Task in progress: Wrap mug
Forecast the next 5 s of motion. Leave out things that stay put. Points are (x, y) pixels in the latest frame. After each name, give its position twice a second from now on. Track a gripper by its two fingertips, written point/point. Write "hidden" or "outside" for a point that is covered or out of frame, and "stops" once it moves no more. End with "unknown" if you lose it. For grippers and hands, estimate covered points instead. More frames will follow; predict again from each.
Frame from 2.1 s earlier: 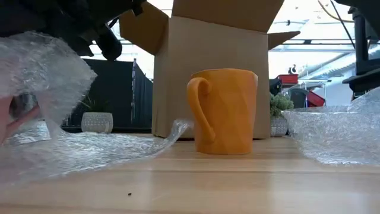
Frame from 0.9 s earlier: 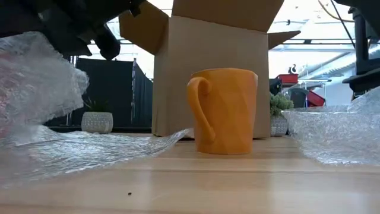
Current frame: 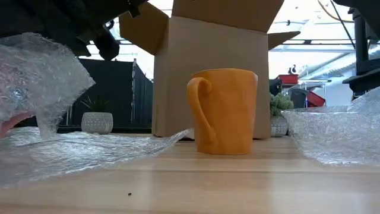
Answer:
right gripper: (14, 99)/(25, 100) (15, 110)/(27, 107) (12, 103)/(24, 102) (5, 90)/(16, 93) (3, 87)/(13, 91) (3, 85)/(14, 89) (4, 85)/(15, 89) (4, 86)/(16, 90) (5, 86)/(16, 90) (3, 72)/(14, 91) (2, 55)/(12, 91)

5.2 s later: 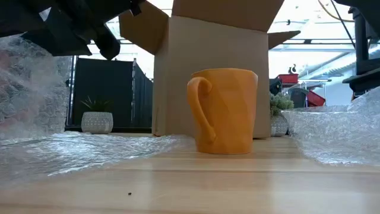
clear bubble wrap sheet: (50, 121) (50, 121) (49, 121) (48, 121) (47, 121) (47, 121) (47, 120) (45, 120) (44, 120) (41, 130) (40, 132)
right gripper: (1, 48)/(11, 92) (1, 48)/(11, 92) (1, 48)/(10, 90) (1, 51)/(10, 89) (1, 56)/(8, 90) (3, 75)/(8, 92) (5, 89)/(11, 97) (10, 86)/(17, 92) (2, 59)/(15, 70) (7, 85)/(22, 96) (10, 91)/(24, 102)

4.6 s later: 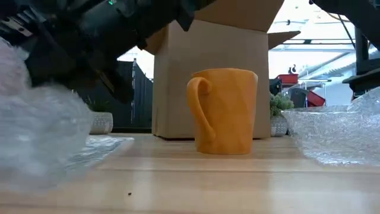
pink mug: (1, 88) (1, 86) (2, 85) (4, 85) (6, 88) (13, 87) (13, 83) (11, 82) (2, 86) (1, 92) (1, 92)
clear bubble wrap sheet: (40, 132) (40, 131) (40, 129) (41, 130) (41, 127) (53, 112) (54, 107) (53, 108) (52, 117) (50, 120) (52, 117)
right gripper: (9, 93)/(24, 104) (9, 89)/(23, 99) (11, 85)/(22, 95) (19, 90)/(29, 99) (20, 87)/(31, 96) (5, 49)/(25, 68) (3, 33)/(21, 49) (3, 37)/(19, 51) (0, 37)/(13, 49) (0, 33)/(15, 42) (2, 35)/(18, 45)

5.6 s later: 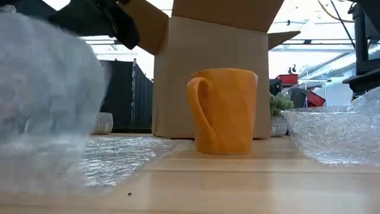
pink mug: (0, 92) (0, 93) (0, 94) (0, 95) (0, 95) (0, 95) (2, 93) (6, 88) (12, 76) (8, 74) (1, 74)
clear bubble wrap sheet: (53, 113) (52, 118) (52, 123) (52, 126) (51, 124) (54, 122) (58, 119) (58, 119) (58, 114) stops
left gripper: outside outside outside (0, 60)/(9, 59) (0, 59)/(9, 58) (0, 56)/(9, 55) (0, 52)/(9, 51) outside outside outside outside
right gripper: (5, 39)/(23, 49) (7, 46)/(21, 57) (10, 53)/(23, 64) (13, 60)/(25, 70) (11, 59)/(23, 70) (13, 56)/(26, 66) (16, 54)/(31, 66) (22, 68)/(42, 88) (35, 74)/(55, 98) (29, 71)/(48, 92) (19, 67)/(36, 85)

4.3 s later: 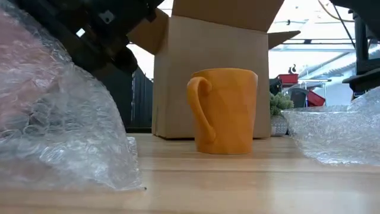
pink mug: (12, 76) (2, 71) (0, 79) (0, 79) (0, 79) (5, 75) (5, 73) (4, 71) (0, 81) (0, 84) (0, 87)
clear bubble wrap sheet: (58, 114) (58, 112) (57, 112) (57, 112) (59, 112) (68, 109) (69, 105) (61, 108) (64, 102) stops
right gripper: (34, 73)/(54, 96) (21, 67)/(39, 86) (16, 67)/(33, 83) (16, 67)/(33, 83) (17, 68)/(34, 84) (32, 62)/(56, 80) (31, 59)/(57, 75) (31, 57)/(53, 74) (28, 36)/(46, 48) outside (24, 9)/(36, 14)

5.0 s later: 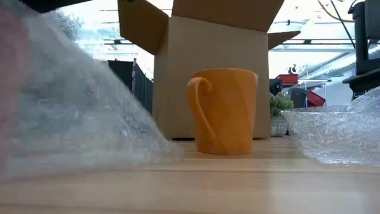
pink mug: (0, 87) (0, 90) (0, 92) (0, 94) (0, 96) (0, 96) stops
clear bubble wrap sheet: (62, 101) (55, 97) (48, 94) (44, 91) (46, 91) (46, 90) (46, 90) (46, 92) (50, 93) stops
right gripper: (24, 9)/(36, 14) outside outside outside (54, 29)/(61, 37) (54, 33)/(62, 40) (53, 33)/(61, 40) (50, 32)/(58, 40) (47, 30)/(56, 37) stops

